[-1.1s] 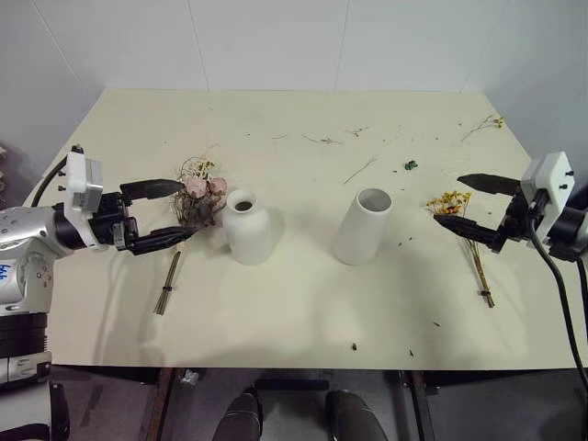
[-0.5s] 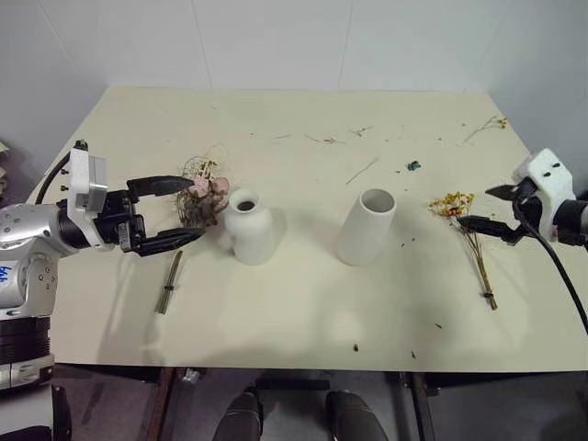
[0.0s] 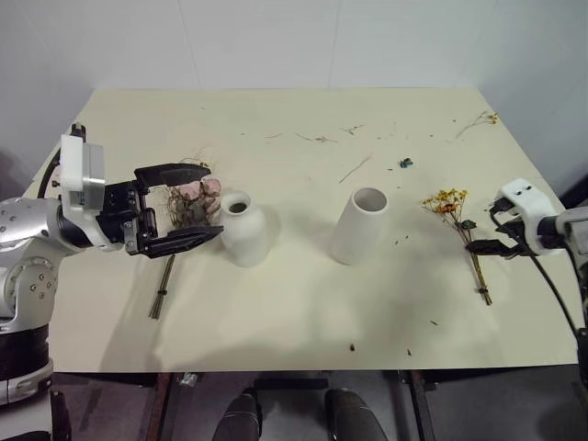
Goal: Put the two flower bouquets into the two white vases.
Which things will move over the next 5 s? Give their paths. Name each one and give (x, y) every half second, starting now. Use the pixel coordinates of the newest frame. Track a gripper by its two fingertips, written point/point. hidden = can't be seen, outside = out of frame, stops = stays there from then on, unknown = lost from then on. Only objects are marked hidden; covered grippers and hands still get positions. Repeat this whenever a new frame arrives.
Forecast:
yellow flower bouquet: (463, 237) (463, 237) (474, 118) (457, 76) (419, 90) (390, 115) (375, 139) (359, 164) (356, 169) stops
pink rose bouquet: (189, 217) (189, 217) (189, 217) (189, 217) (189, 217) (189, 217) (189, 217) (189, 217) (185, 191) (162, 99) (182, 77)
left gripper: (211, 171)/(224, 229) (211, 174)/(227, 231) (212, 162)/(229, 212) (215, 153)/(233, 202) (212, 148)/(231, 195) (202, 161)/(221, 202) (191, 204)/(208, 230) (180, 247)/(195, 258) (174, 237)/(184, 241) (157, 166)/(164, 169) (189, 145)/(195, 149)
right gripper: (494, 229)/(465, 247) (467, 240)/(460, 244) (480, 144)/(475, 148) (447, 112)/(443, 117) (406, 132)/(401, 137) (390, 153)/(385, 165) (403, 162)/(399, 193) (416, 171)/(413, 220) (412, 179)/(409, 232) (411, 182)/(405, 233) (410, 182)/(400, 231)

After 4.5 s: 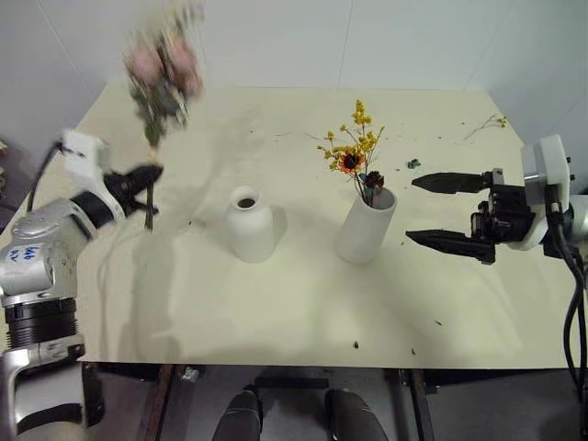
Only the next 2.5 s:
pink rose bouquet: (162, 99) (182, 77) (202, 55) (227, 61) (262, 111) (258, 129)
left gripper: (157, 166)/(164, 169) (189, 145)/(195, 149) (220, 125)/(227, 128) (241, 125)/(251, 130) (236, 153)/(254, 169) (203, 159)/(224, 192)
right gripper: (411, 182)/(405, 233) (410, 182)/(400, 231) (409, 181)/(395, 228) (409, 180)/(392, 225) (411, 177)/(392, 222) (414, 174)/(395, 219)

